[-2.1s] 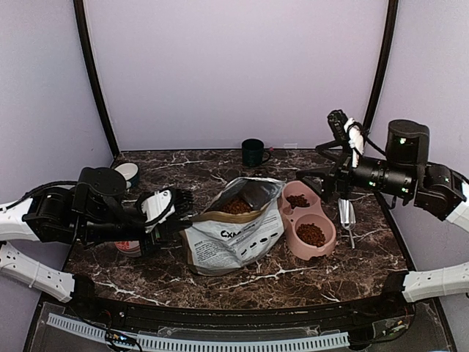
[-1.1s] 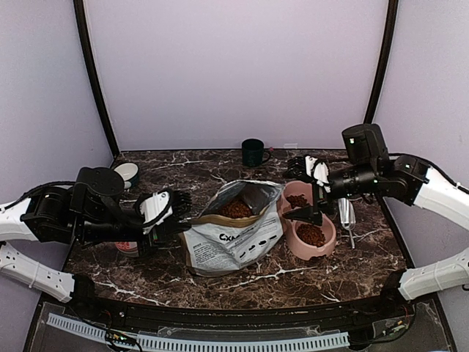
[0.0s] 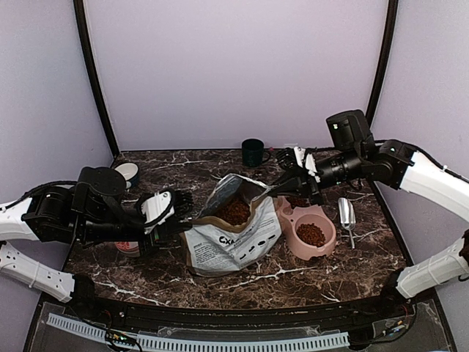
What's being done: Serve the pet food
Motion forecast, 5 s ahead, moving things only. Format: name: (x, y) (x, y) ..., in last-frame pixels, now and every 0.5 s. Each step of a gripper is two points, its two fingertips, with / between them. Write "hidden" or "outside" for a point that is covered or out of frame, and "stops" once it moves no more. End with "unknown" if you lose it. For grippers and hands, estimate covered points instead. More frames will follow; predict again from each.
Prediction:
white and brown pet food bag: (232, 227) (232, 230) (234, 235) (231, 234) (227, 234) stops
robot's left gripper: (191, 226)/(191, 227) (187, 221)/(187, 222) (180, 199)/(180, 200) (181, 197)/(181, 197) (174, 195)/(175, 195) (175, 195)/(175, 195) (175, 195)/(176, 196) (175, 195)/(176, 196) (175, 195)/(175, 196) (169, 144)/(180, 161) (225, 127)/(235, 154)
robot's right gripper: (270, 192)/(270, 190) (281, 200)/(281, 200) (291, 203)/(291, 203) (292, 209)/(292, 208) (298, 216)/(295, 189) (294, 218)/(293, 181) (273, 222)/(272, 198) (267, 213)/(266, 198) (264, 209)/(264, 208) (263, 210)/(263, 210) (267, 208)/(267, 207)

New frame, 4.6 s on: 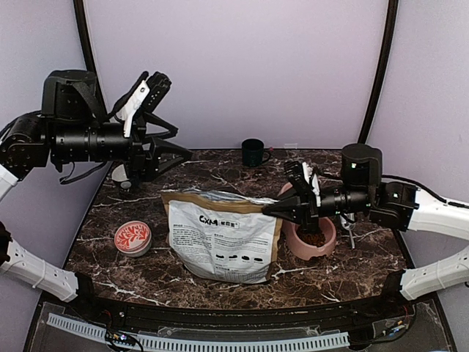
robot's left gripper: (177, 133)/(190, 156) (241, 137)/(248, 163) (252, 189)/(254, 211) (257, 210)/(257, 216) (261, 211)/(261, 214) (262, 207)/(262, 215) (262, 206)/(263, 209) (252, 203)/(253, 212) (251, 209)/(251, 210) (247, 209)/(247, 209) (247, 209)/(247, 210)
robot's right gripper: (263, 209)/(263, 209) (268, 208)/(268, 207) (267, 209)/(267, 208) (267, 209)/(267, 208) (273, 210)/(273, 210) (273, 210)/(273, 210) (274, 210)/(274, 209) (274, 210)/(274, 209) (275, 209)/(275, 208) (263, 195)/(267, 172) (253, 199)/(256, 179)

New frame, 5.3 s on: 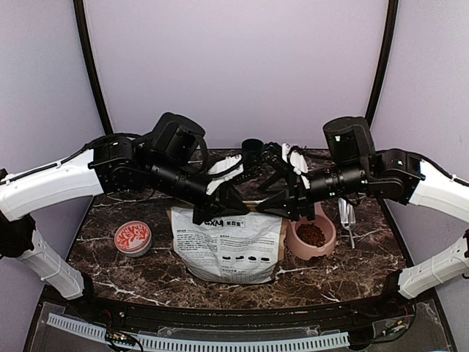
robot's left gripper: (247, 209)/(247, 210) (245, 209)/(245, 210) (231, 204)/(231, 205) (232, 204)/(232, 205) (233, 205)/(233, 206) (225, 203)/(226, 212) (225, 204)/(226, 204) (216, 202)/(217, 203) (209, 197)/(210, 204) (203, 197)/(204, 205) (200, 178)/(202, 197)
robot's right gripper: (257, 210)/(258, 192) (257, 208)/(257, 207) (261, 210)/(261, 209) (259, 213)/(259, 197) (249, 212)/(249, 205) (251, 208)/(251, 208) (254, 209)/(254, 208) (254, 208)/(254, 208) (254, 208)/(254, 208) (255, 208)/(255, 207) (258, 211)/(258, 210)

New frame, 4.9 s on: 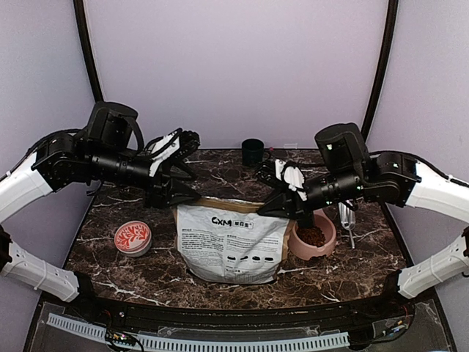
robot's left gripper: (198, 179)/(200, 198) (232, 192)/(233, 213) (245, 197)/(246, 217) (253, 207)/(253, 208) (249, 201)/(250, 212) (247, 200)/(249, 214) (231, 213)/(231, 214) (214, 195)/(217, 211) (195, 180)/(204, 208) (166, 170)/(181, 195) (159, 178)/(179, 205)
robot's right gripper: (258, 211)/(258, 210) (259, 211)/(259, 210) (259, 211)/(259, 211) (260, 212)/(260, 211) (261, 213)/(261, 212) (262, 212)/(262, 211) (263, 211)/(263, 210) (264, 214)/(264, 206) (247, 199)/(248, 174) (235, 220)/(236, 195) (232, 228)/(234, 208)

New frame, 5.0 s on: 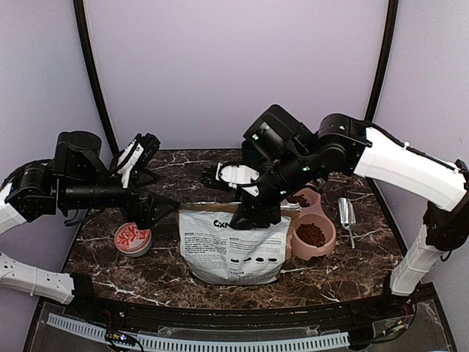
white and brown pet food bag: (235, 241) (235, 242) (234, 240) (231, 232) (228, 216) (230, 194) (232, 173) (245, 159) (264, 149) (283, 142) (310, 141)
dark green mug: (254, 153) (254, 153) (254, 153) hidden hidden hidden hidden hidden hidden hidden (264, 142)
robot's left gripper: (159, 178)/(179, 205) (158, 183)/(179, 208) (154, 185)/(176, 210) (156, 202)/(178, 227) (150, 203)/(173, 227) (154, 204)/(177, 228) (157, 203)/(180, 227) (161, 204)/(183, 227) (165, 205)/(187, 228) (168, 206)/(191, 229) (169, 205)/(191, 228)
robot's right gripper: (232, 227)/(234, 209) (236, 220)/(236, 218) (234, 218)/(234, 217) (230, 201)/(230, 201) (216, 175)/(216, 174) (204, 156)/(204, 155) (227, 136)/(227, 135) (248, 123)/(248, 122) (275, 112)/(275, 111) (293, 109)/(293, 109) (319, 111)/(320, 111)

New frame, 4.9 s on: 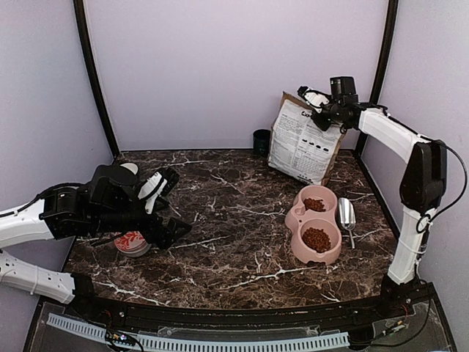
white and brown pet food bag: (306, 140) (328, 144) stops
robot's left gripper: (168, 205)/(191, 228) (171, 205)/(193, 228) (169, 203)/(192, 225) (157, 192)/(184, 211) (139, 184)/(169, 198) (111, 180)/(141, 190) (100, 185)/(127, 188) (98, 190)/(123, 189) (100, 187)/(124, 186) (106, 188)/(129, 189) (107, 187)/(131, 189)
robot's right gripper: (315, 111)/(315, 110) (335, 107)/(337, 105) (365, 21)/(382, 18) (355, 76)/(382, 73) (359, 152)/(388, 155) (360, 175)/(388, 180) (361, 186)/(389, 189) (358, 188)/(386, 189) (360, 184)/(387, 187) (356, 179)/(382, 181) (355, 182)/(379, 184)

